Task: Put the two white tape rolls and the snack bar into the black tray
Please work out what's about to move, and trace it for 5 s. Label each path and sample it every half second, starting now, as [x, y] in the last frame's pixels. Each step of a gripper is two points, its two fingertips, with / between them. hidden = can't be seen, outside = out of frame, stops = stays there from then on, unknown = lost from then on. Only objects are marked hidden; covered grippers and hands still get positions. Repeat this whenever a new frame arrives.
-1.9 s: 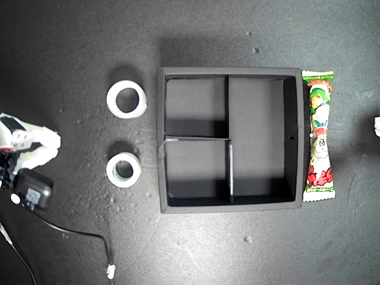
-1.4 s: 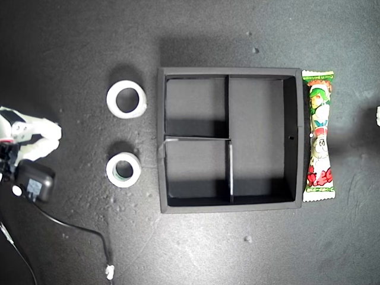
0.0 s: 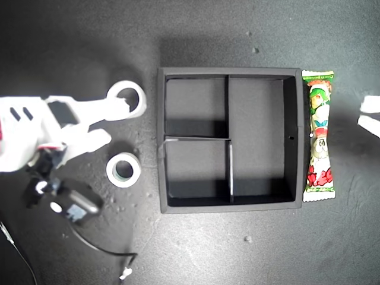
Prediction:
white tape roll: [126, 99] [127, 99] [132, 96] [153, 93] [174, 89] [195, 85] [196, 87] [197, 89] stops
green wrapped snack bar: [319, 136] [319, 136] [319, 136] [319, 136] [319, 136] [319, 136] [328, 133] [336, 131] [329, 125] [299, 113] [273, 129]
black divided tray: [230, 140] [230, 140] [230, 140] [230, 139] [230, 138] [230, 138] [227, 137] [223, 135] stops
robot's left gripper: [110, 134]/[120, 118] [113, 121]/[122, 108] [124, 110]/[125, 108] [174, 111]/[175, 109] [178, 113]/[179, 112] [180, 115]/[192, 102] [200, 137]/[213, 124] [124, 173]/[134, 160] [75, 198]/[83, 187] [98, 203]/[106, 192] [107, 195]/[115, 185]
robot's right gripper: [352, 120]/[353, 116] [349, 132]/[351, 118] [365, 106]/[369, 83] [351, 141]/[345, 118] [340, 161]/[321, 146] [333, 163]/[310, 149] [329, 143]/[309, 127] [328, 132]/[326, 130] [342, 137]/[341, 135] [290, 111]/[289, 110] [260, 130]/[259, 130]

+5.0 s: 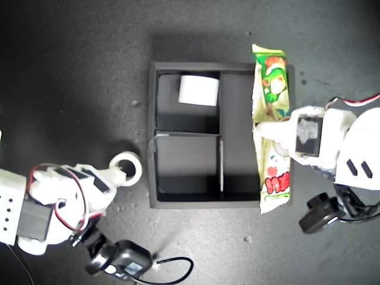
white tape roll: [125, 169] [126, 168] [129, 167] [131, 166] [133, 164] [130, 163] [130, 163] [128, 163] [151, 189] [178, 179] [178, 179]
green wrapped snack bar: [273, 129] [269, 128] [269, 127] [270, 127] [270, 126] [271, 131] [271, 129] [265, 121] [243, 118] [239, 125] [239, 125]
robot's left gripper: [107, 195]/[115, 185] [112, 190]/[119, 180] [119, 188]/[126, 178] [128, 189]/[136, 180] [124, 188]/[132, 177] [123, 188]/[131, 178] [120, 181]/[127, 171] [122, 176]/[123, 174] [141, 199]/[143, 197] [164, 193]/[169, 188] [123, 182]/[124, 180]
robot's right gripper: [260, 130]/[259, 130] [258, 131]/[257, 130] [255, 127]/[254, 127] [258, 128]/[257, 128] [260, 128]/[258, 128] [260, 133]/[259, 133] [260, 132]/[259, 132] [255, 122]/[253, 121] [257, 114]/[239, 108] [293, 116]/[293, 116] [326, 114]/[326, 114]

